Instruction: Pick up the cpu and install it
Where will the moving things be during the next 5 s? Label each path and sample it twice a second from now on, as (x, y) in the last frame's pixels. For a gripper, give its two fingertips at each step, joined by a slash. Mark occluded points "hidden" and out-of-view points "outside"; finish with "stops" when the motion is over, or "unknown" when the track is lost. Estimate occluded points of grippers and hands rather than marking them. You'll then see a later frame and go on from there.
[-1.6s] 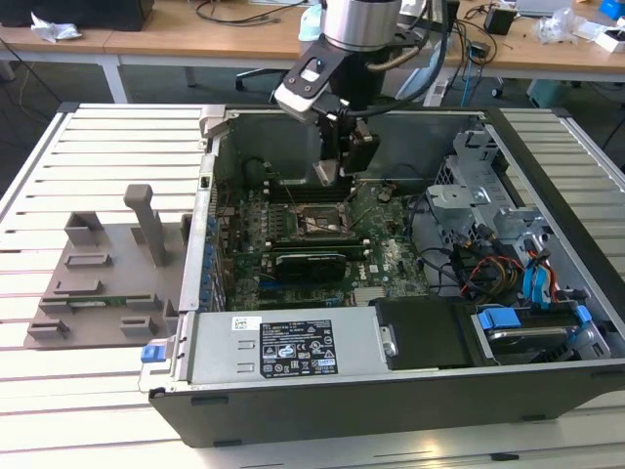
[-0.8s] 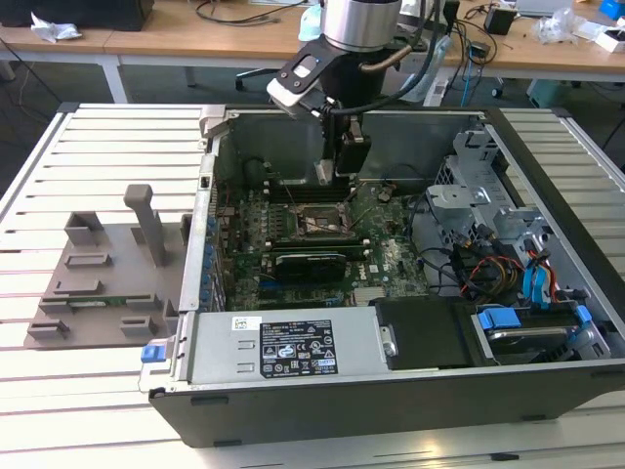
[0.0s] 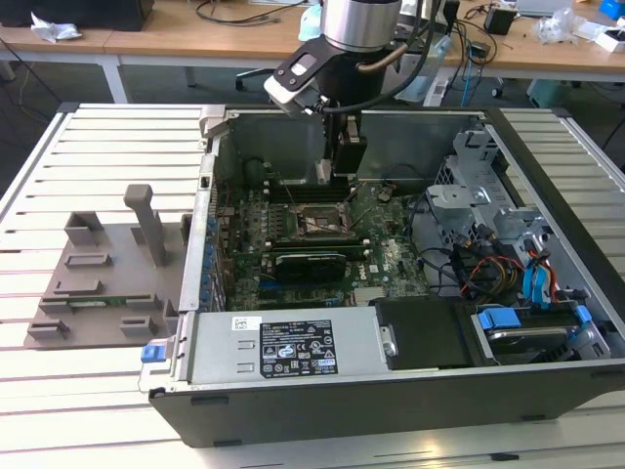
silver square CPU: (331, 173) (331, 175) (330, 178) (330, 180) (330, 182) (330, 183) (330, 185) (329, 187) stops
gripper: (334, 193)/(329, 171) (334, 196)/(329, 173) (333, 199)/(329, 177) (333, 202)/(328, 180) (333, 204)/(328, 181) (333, 205)/(328, 183) (332, 206)/(328, 184) stops

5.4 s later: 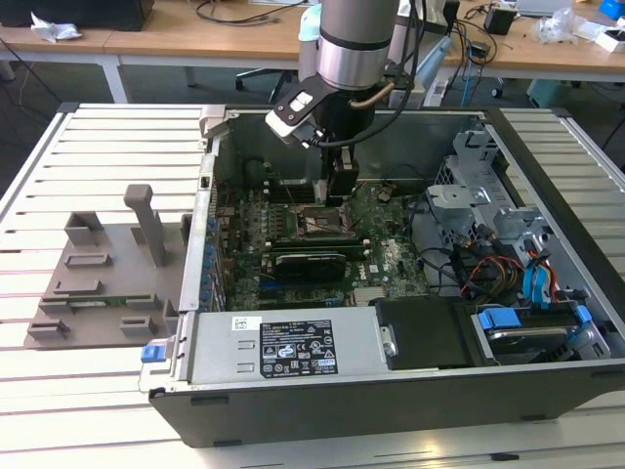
silver square CPU: (328, 191) (328, 193) (328, 194) (327, 195) (327, 196) (327, 198) (327, 199) (326, 199) (326, 202) stops
gripper: (330, 211)/(326, 189) (330, 212)/(326, 190) (330, 214)/(326, 192) (330, 215)/(326, 193) (330, 216)/(325, 194) (330, 217)/(325, 195) (330, 218)/(325, 197) (329, 219)/(325, 198) (329, 221)/(325, 199) (328, 224)/(324, 203) (327, 226)/(323, 205)

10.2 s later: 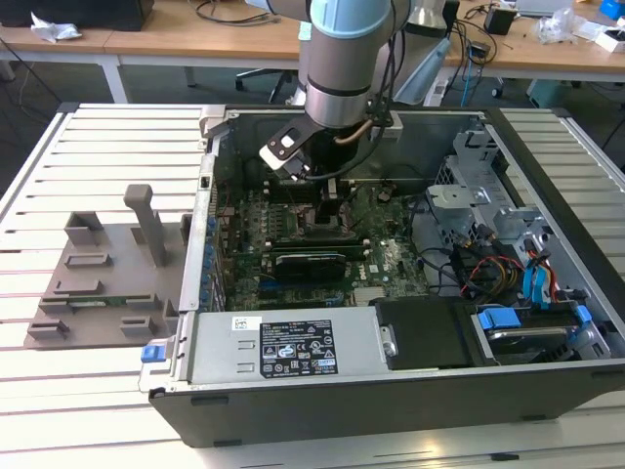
gripper: (320, 228)/(317, 210) (319, 216)/(319, 213) (320, 207)/(320, 207) (321, 197)/(321, 197) (322, 187)/(322, 187) (323, 180)/(323, 179) (323, 173)/(323, 173) (324, 170)/(324, 170) stops

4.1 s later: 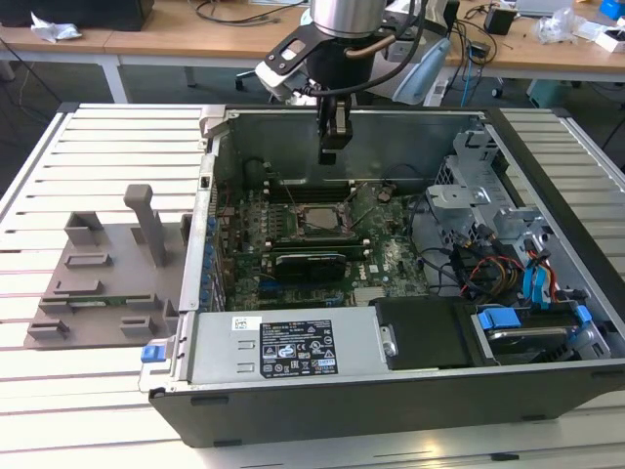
gripper: (324, 170)/(324, 170) (324, 170)/(324, 170) (329, 170)/(329, 169) (338, 170)/(338, 169) (354, 169)/(354, 169) (368, 170)/(368, 169) (377, 171)/(377, 171) (381, 177)/(381, 176) (383, 184)/(383, 183) (384, 189)/(384, 188) (382, 195)/(382, 195)

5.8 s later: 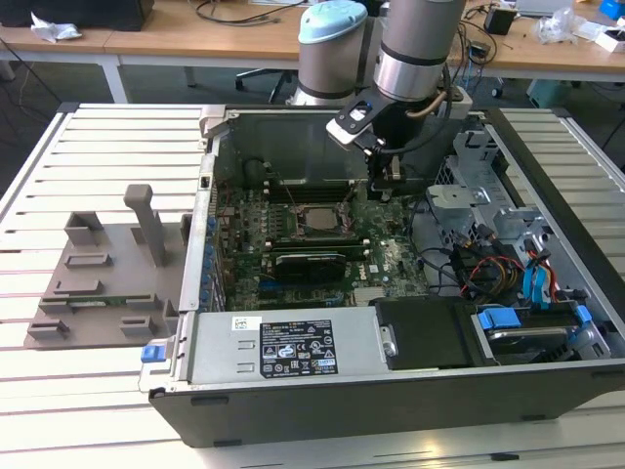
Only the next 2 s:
metal CPU socket retention frame: (352, 208) (346, 207) (344, 206) (335, 211) (321, 218)
gripper: (369, 202)/(369, 202) (361, 203)/(361, 202) (355, 203)/(355, 203) (350, 203)/(350, 203) (350, 203)/(350, 203)

